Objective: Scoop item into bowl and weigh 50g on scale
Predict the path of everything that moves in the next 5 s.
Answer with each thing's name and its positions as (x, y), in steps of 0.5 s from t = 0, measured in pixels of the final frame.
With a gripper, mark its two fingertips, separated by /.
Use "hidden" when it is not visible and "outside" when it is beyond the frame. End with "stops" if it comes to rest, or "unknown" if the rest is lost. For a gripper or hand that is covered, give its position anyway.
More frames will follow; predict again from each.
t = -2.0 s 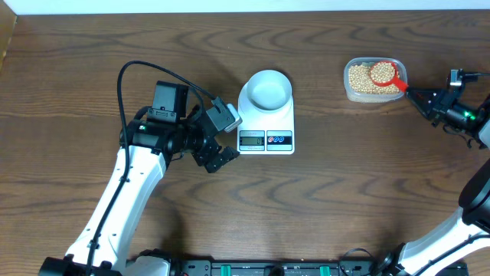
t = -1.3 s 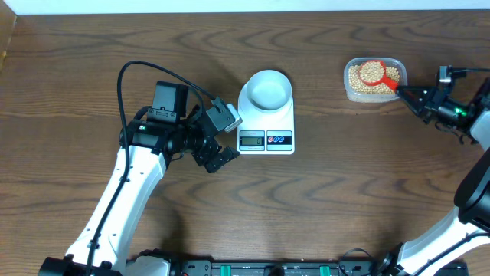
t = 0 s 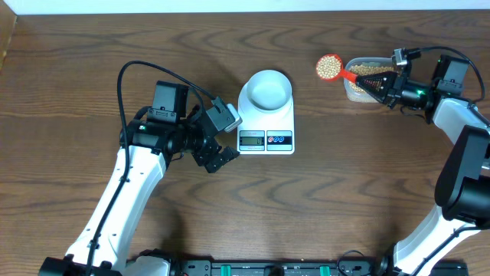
red measuring scoop: (335, 69) (326, 66) (308, 67) (303, 69) (298, 70) (293, 71) (291, 72) stops
robot's right gripper: (357, 80)/(357, 80) (350, 76)/(350, 76) (330, 77)/(330, 77) (319, 80)/(319, 80) (319, 80)/(319, 80) (319, 80)/(319, 80) (311, 82)/(311, 82) stops

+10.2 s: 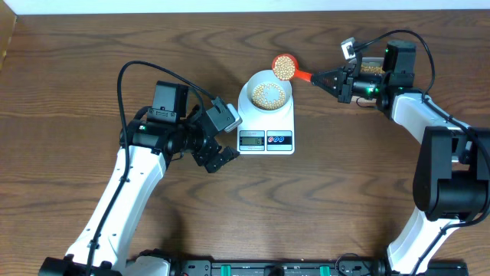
red measuring scoop: (290, 69) (286, 71) (283, 72) stops
robot's right gripper: (313, 78)/(313, 78) (312, 78)/(312, 78) (305, 80)/(305, 80) stops

